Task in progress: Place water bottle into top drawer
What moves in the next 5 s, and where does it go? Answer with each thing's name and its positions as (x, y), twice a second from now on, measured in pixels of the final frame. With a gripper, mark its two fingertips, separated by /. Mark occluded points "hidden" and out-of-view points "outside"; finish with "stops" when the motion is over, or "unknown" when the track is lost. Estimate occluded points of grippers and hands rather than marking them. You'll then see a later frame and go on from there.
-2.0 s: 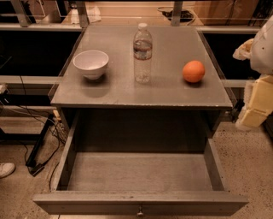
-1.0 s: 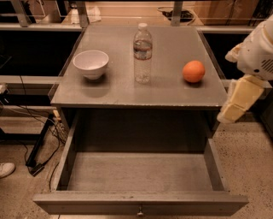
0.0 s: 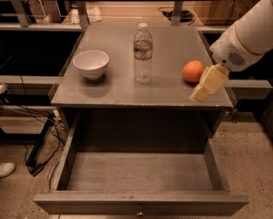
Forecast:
gripper with yellow fingers: (194, 99)/(212, 49) (174, 95)/(196, 49) (155, 92)/(180, 49) (151, 90)/(177, 49) (141, 85)/(168, 47) (139, 82)/(165, 45) (137, 79)/(162, 44) (131, 75)/(155, 42) (128, 71)/(151, 41) (128, 66)/(148, 41) (129, 62)/(145, 43)

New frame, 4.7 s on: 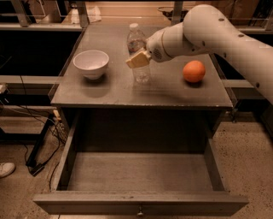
clear plastic water bottle: (139, 55) (138, 54) (139, 53) (141, 51) (143, 49) (142, 48) (147, 48) (156, 51) (167, 55) (167, 65) (167, 76)
gripper with yellow fingers: (128, 64)/(146, 43) (130, 62)/(144, 44) (131, 60)/(145, 42) (133, 58)/(148, 40) (134, 57)/(151, 38) (133, 56)/(150, 37) (137, 57)/(155, 37) (145, 60)/(166, 39) (155, 66)/(179, 44) (154, 75)/(179, 55) (153, 84)/(180, 65)

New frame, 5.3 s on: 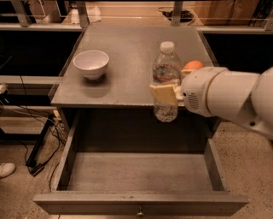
clear plastic water bottle: (166, 83) (163, 94) (160, 106) (155, 119) (150, 130) (149, 133) (148, 137) (148, 136) (149, 135) (150, 136) (151, 139)
gripper with yellow fingers: (153, 90)/(180, 73) (149, 101)/(177, 84) (146, 111)/(173, 96) (142, 123)/(168, 111) (139, 133)/(162, 123) (138, 135)/(161, 126) (137, 137)/(159, 130) (138, 136)/(159, 129) (139, 135)/(160, 129) (140, 135)/(160, 130) (142, 139)/(162, 134)

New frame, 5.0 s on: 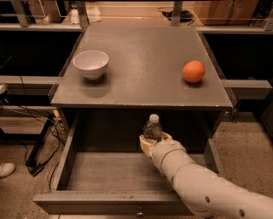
clear plastic water bottle: (151, 139) (153, 143) (156, 145) (158, 147) (161, 150) (162, 152) (157, 148) (155, 148) (156, 150) (156, 153) (156, 154)
gripper with yellow fingers: (142, 139)/(162, 134) (144, 142)/(164, 137) (146, 144)/(166, 140) (149, 145)/(169, 142) (152, 148)/(172, 145) (153, 148)/(173, 146) (148, 146)/(168, 143) (146, 145)/(166, 143) (147, 147)/(167, 145) (147, 149)/(167, 148) (147, 150)/(168, 149)

